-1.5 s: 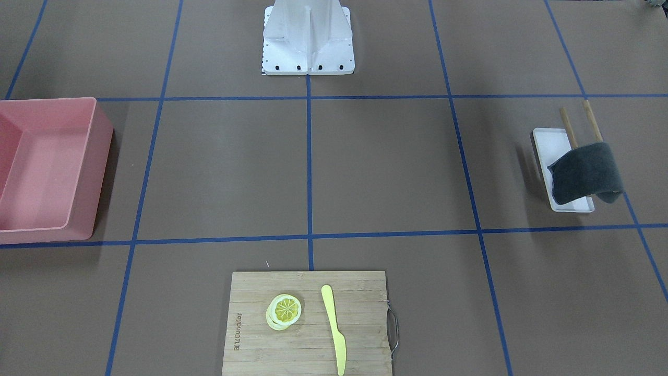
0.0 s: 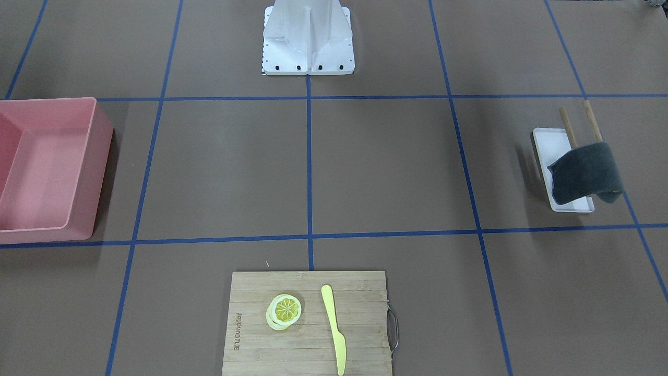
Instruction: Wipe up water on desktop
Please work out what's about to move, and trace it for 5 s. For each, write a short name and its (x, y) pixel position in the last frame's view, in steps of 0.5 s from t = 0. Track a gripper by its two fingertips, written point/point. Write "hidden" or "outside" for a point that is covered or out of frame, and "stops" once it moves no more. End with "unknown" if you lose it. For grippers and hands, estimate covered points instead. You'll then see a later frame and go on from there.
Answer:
robot's left gripper: outside outside outside outside outside outside outside/(650, 154) (655, 162)/(628, 151) (640, 167)/(613, 154) (633, 168)/(609, 157) (628, 169)/(605, 159)

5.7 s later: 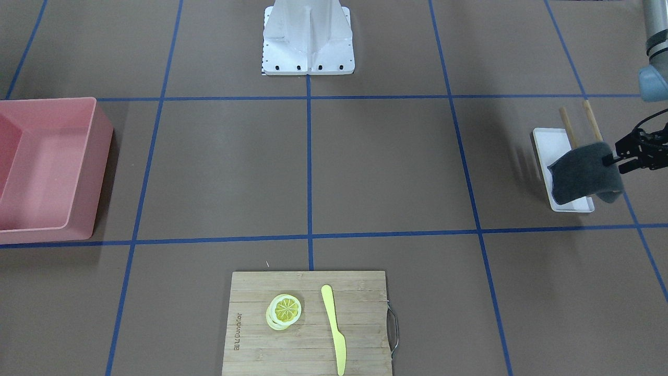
dark grey cloth: (586, 173) (586, 173) (587, 173) (590, 172) (594, 171) (604, 172) (605, 174) (573, 180) (541, 186) (493, 191) (406, 191)
robot's left gripper: (620, 170)/(603, 162) (614, 169)/(605, 164) (610, 167)/(608, 166) (607, 165)/(606, 164) (617, 161)/(616, 161) (633, 161)/(632, 160) (635, 157)/(634, 157) (626, 160)/(625, 160) (585, 173)/(584, 173) (509, 182)/(508, 182) (411, 181)/(411, 181)
robot's right gripper: outside outside outside outside outside outside outside outside outside (17, 171)/outside (61, 163)/(16, 193)

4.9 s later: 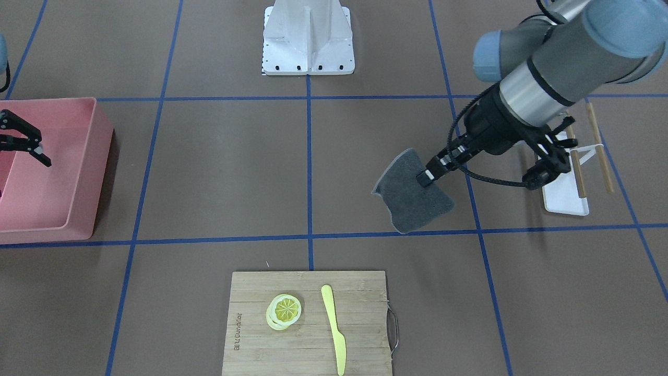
dark grey cloth: (411, 192) (375, 184) (340, 172) (313, 158) (301, 150) (289, 142) (287, 139) stops
robot's left gripper: (422, 182)/(421, 182) (379, 173)/(378, 174) (349, 162)/(348, 163) (315, 144)/(314, 145) (295, 132)/(294, 132) (291, 129)/(290, 130) (292, 127)/(291, 128) (292, 125)/(291, 126) (290, 123)/(289, 123) (289, 119)/(288, 120) (295, 118)/(287, 123)
robot's right gripper: (51, 165)/(5, 194) (149, 146)/(108, 177) (228, 113)/(193, 147) (255, 99)/(225, 134) (273, 91)/(245, 127) (284, 89)/(256, 124) (286, 93)/(259, 125) (283, 103)/(266, 123) (281, 106)/(269, 121) (279, 110)/(274, 115) (277, 113)/(276, 114)

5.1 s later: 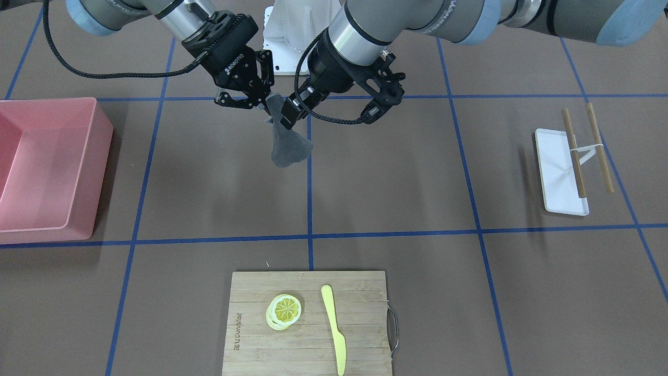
dark grey cloth: (287, 135) (273, 144) (228, 168) (179, 188) (159, 196) (172, 187) (186, 178) (212, 164) (240, 150) (247, 149) (254, 147)
robot's left gripper: (297, 116)/(287, 124) (332, 104)/(306, 126) (416, 121)/(390, 138) (466, 131)/(439, 144) (485, 136)/(458, 149) (499, 142)/(471, 155) (504, 150)/(475, 162) (510, 151)/(481, 163) (523, 155)/(494, 167) stops
robot's right gripper: (277, 113)/(276, 114) (270, 119)/(269, 120) (222, 141)/(221, 142) (153, 164)/(151, 165) (147, 180)/(146, 180) (169, 172)/(168, 173) (192, 159)/(191, 159) (227, 142)/(226, 143) (258, 123)/(257, 123) (272, 115)/(271, 115) (248, 128)/(248, 129)

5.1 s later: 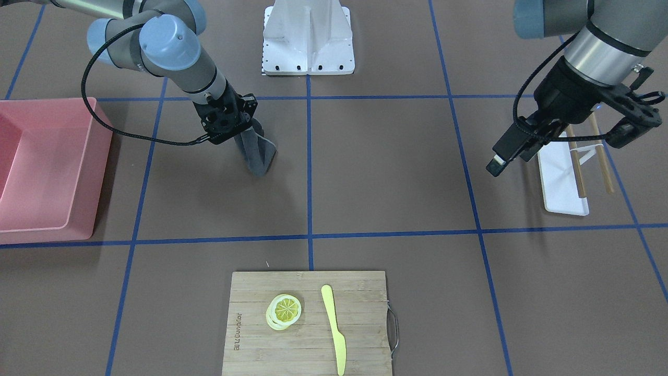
dark grey cloth: (255, 147) (237, 159) (220, 171) (200, 184) (172, 200) (156, 211) (168, 206) (194, 185) (220, 163) (192, 162) (115, 179)
robot's left gripper: (521, 159)/(492, 172) (520, 160)/(491, 173) (518, 160)/(488, 173) (518, 162)/(488, 175) (519, 162)/(489, 175) (520, 163)/(491, 177) (522, 165)/(493, 179) (526, 168)/(496, 182) (534, 167)/(505, 182) stops
robot's right gripper: (246, 130)/(245, 130) (225, 147)/(224, 148) (203, 168)/(202, 168) (179, 182)/(178, 183) (155, 194)/(154, 194) (126, 205)/(125, 205) (158, 191)/(157, 191) (203, 163)/(202, 163) (228, 127)/(227, 128) (185, 145)/(184, 145) (25, 191)/(23, 191)

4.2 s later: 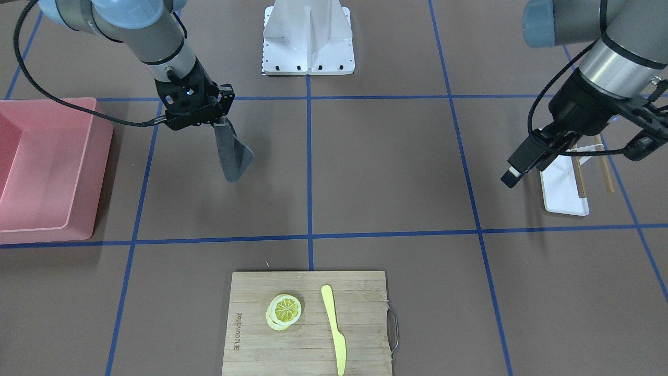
dark grey cloth: (233, 153) (155, 170) (78, 187) (1, 205) (50, 201) (56, 200) stops
robot's left gripper: (536, 169)/(507, 183) (537, 170)/(507, 185) (538, 170)/(508, 185) (538, 170)/(508, 184) (538, 170)/(508, 184) (578, 173)/(539, 177) outside/(660, 159) outside outside outside outside
robot's right gripper: (221, 128)/(220, 129) (121, 167)/(120, 167) outside outside outside outside outside outside outside outside outside

